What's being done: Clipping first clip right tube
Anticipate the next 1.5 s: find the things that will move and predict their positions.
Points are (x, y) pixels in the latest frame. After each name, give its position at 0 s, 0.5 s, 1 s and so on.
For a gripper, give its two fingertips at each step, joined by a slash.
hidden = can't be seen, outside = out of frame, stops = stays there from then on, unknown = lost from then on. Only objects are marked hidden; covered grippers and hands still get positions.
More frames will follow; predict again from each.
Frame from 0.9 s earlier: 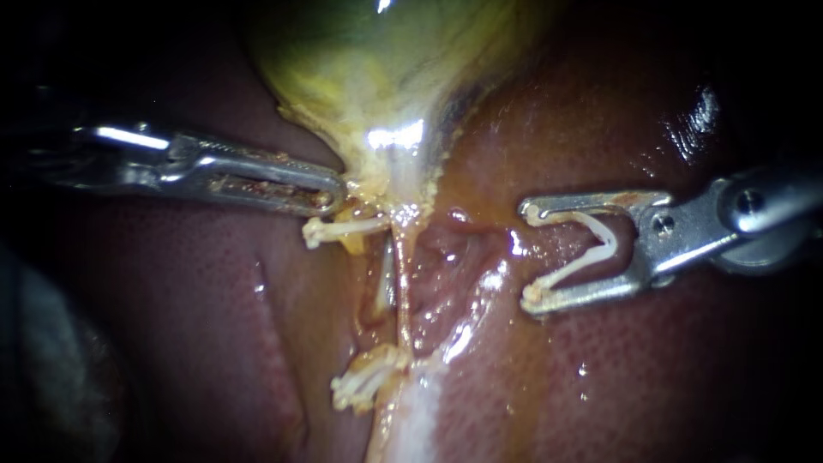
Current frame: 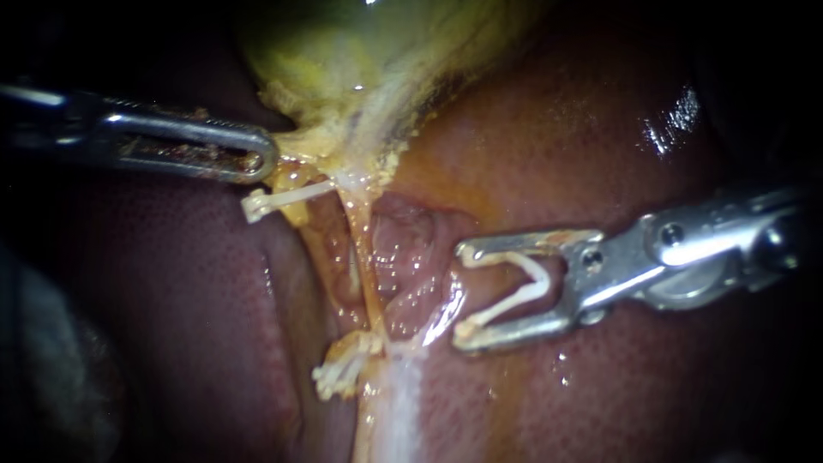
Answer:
white surgical clip: (509, 286) (409, 310) (396, 341) (386, 367)
right gripper: (458, 252)/(455, 340) (375, 278)/(354, 355) (353, 309)/(339, 389) (336, 334)/(328, 415)

